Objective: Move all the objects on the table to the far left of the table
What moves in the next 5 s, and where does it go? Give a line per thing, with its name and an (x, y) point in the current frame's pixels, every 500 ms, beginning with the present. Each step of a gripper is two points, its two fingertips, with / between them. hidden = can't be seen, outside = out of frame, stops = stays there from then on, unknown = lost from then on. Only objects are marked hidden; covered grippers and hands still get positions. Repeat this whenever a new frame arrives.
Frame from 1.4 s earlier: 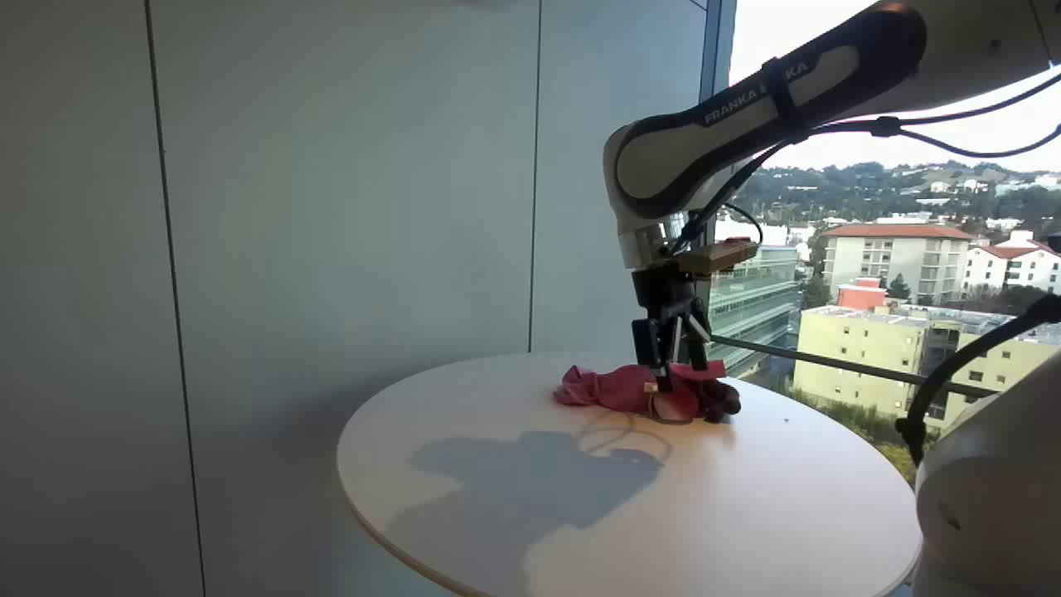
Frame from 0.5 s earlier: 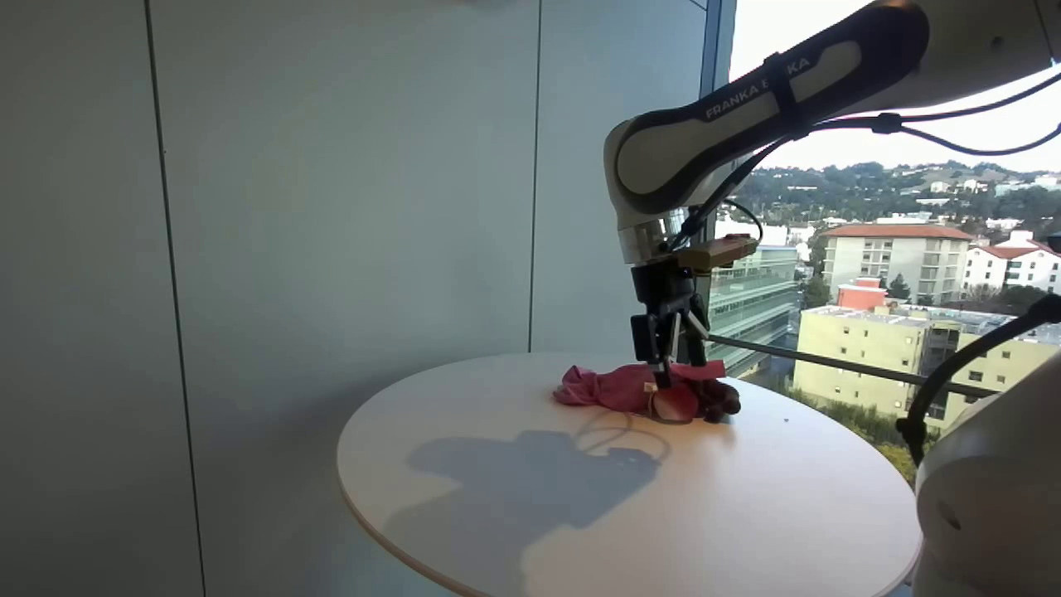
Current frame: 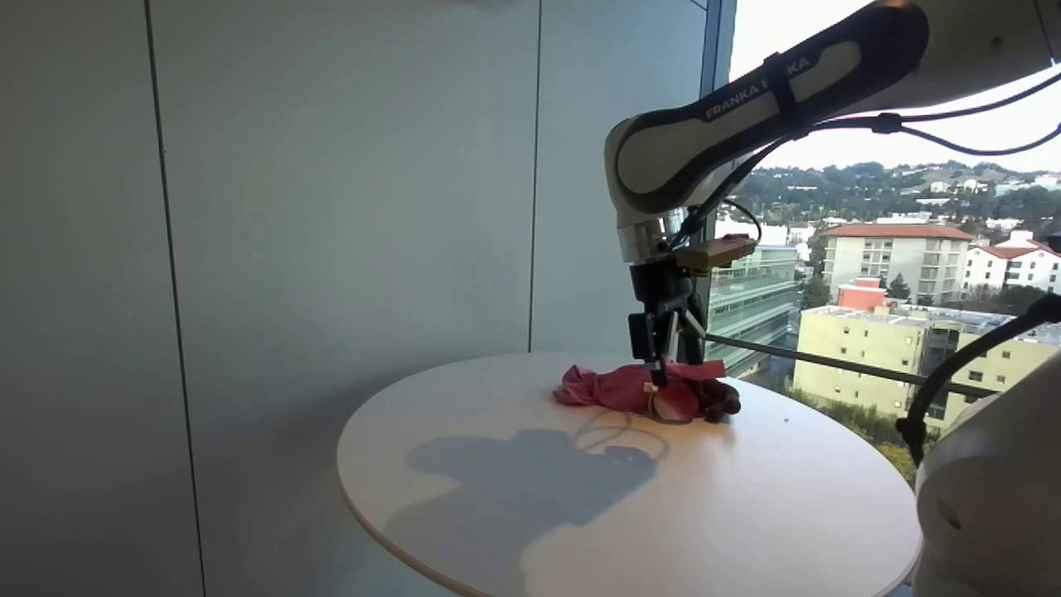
pink cloth: (635, 388) (635, 387) (636, 387) (635, 385) (614, 360) (589, 333) (528, 317) (490, 425) (487, 527) (487, 541) (487, 541)
gripper: (695, 364)/(664, 385) (640, 322)/(606, 337) (649, 364)/(617, 383) (666, 388)/(641, 405) (643, 375)/(637, 379) (599, 304)/(594, 304) (544, 282)/(538, 280) (505, 374)/(498, 373) (502, 389)/(473, 390) (555, 295)/(521, 291) (621, 326)/(590, 335)

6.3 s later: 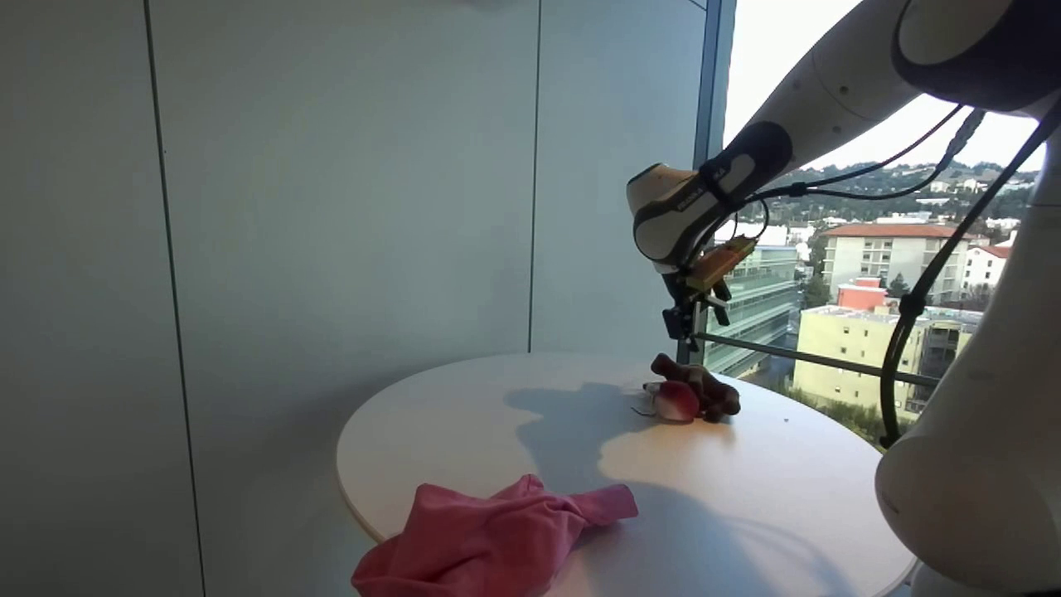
red plush radish: (673, 400) (673, 401) (673, 403) (665, 399) (663, 396) (660, 395) (660, 395) (660, 395) (659, 396) (657, 395) (637, 380)
brown plush animal: (700, 390) (700, 390) (700, 390) (700, 390) (700, 390) (700, 390) (700, 390) (699, 390) (697, 391) (693, 391) (671, 386)
gripper: (723, 323)/(696, 348) (736, 375)/(703, 398) (696, 417)/(653, 427) (661, 417)/(636, 421) (642, 400)/(640, 400) (661, 332)/(642, 337) (694, 338)/(657, 356) (692, 362)/(656, 381) (668, 389)/(633, 397) (652, 389)/(640, 391) (631, 368)/(626, 368)

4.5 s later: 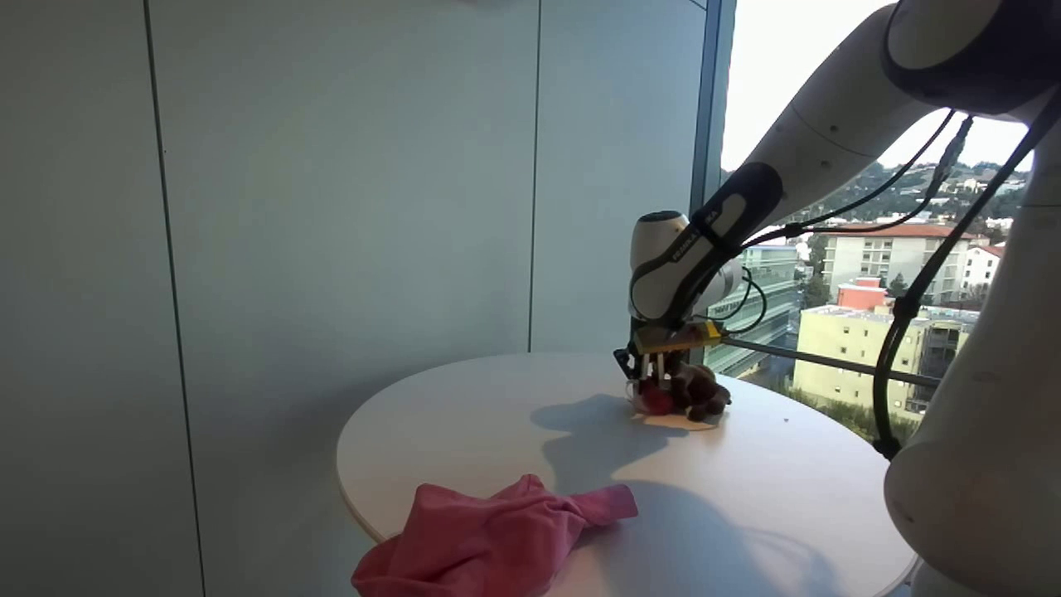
red plush radish: (658, 396) (638, 381) (579, 317) (540, 345) (543, 435) (549, 476) (554, 481) stops
brown plush animal: (695, 391) (673, 387) (650, 390) (650, 390) (650, 390) (650, 390) (650, 390) (650, 390) (647, 390) (623, 396) (613, 392)
gripper: (653, 389)/(639, 391) (634, 373)/(629, 373) (578, 298)/(573, 296) (544, 318)/(539, 315) (552, 370)/(544, 364) (557, 373)/(530, 365) (600, 341)/(571, 346) (653, 349)/(623, 364) (697, 383)/(662, 400) (662, 401)/(631, 405) (641, 396)/(633, 396)

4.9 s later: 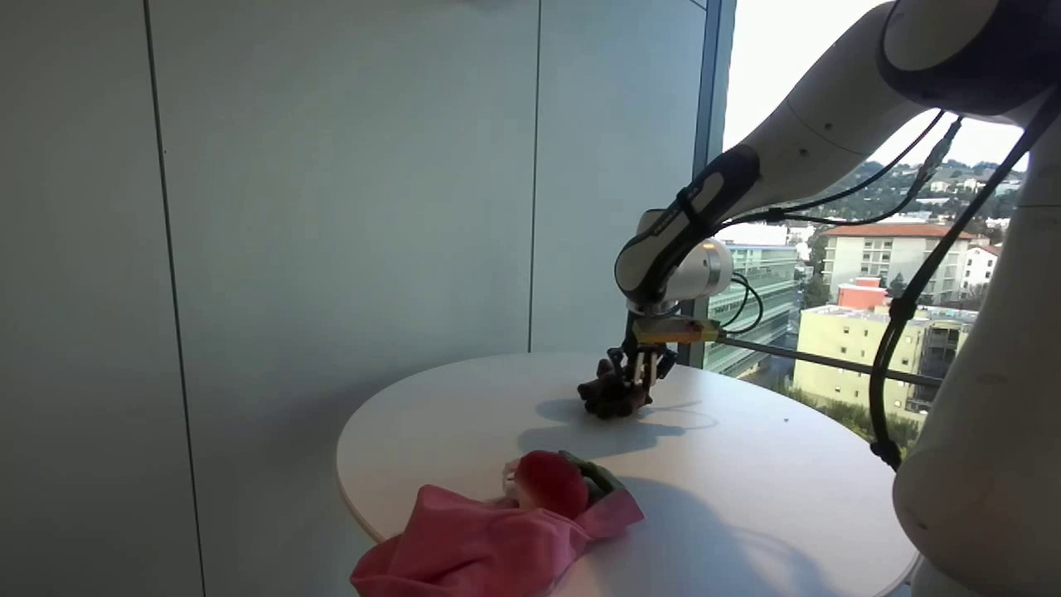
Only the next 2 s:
brown plush animal: (612, 393) (603, 361) (569, 309) (534, 316) (526, 347)
gripper: (644, 396)/(630, 397) (633, 375)/(629, 375) (593, 295)/(589, 294) (558, 305)/(554, 303) (569, 351)/(560, 346)

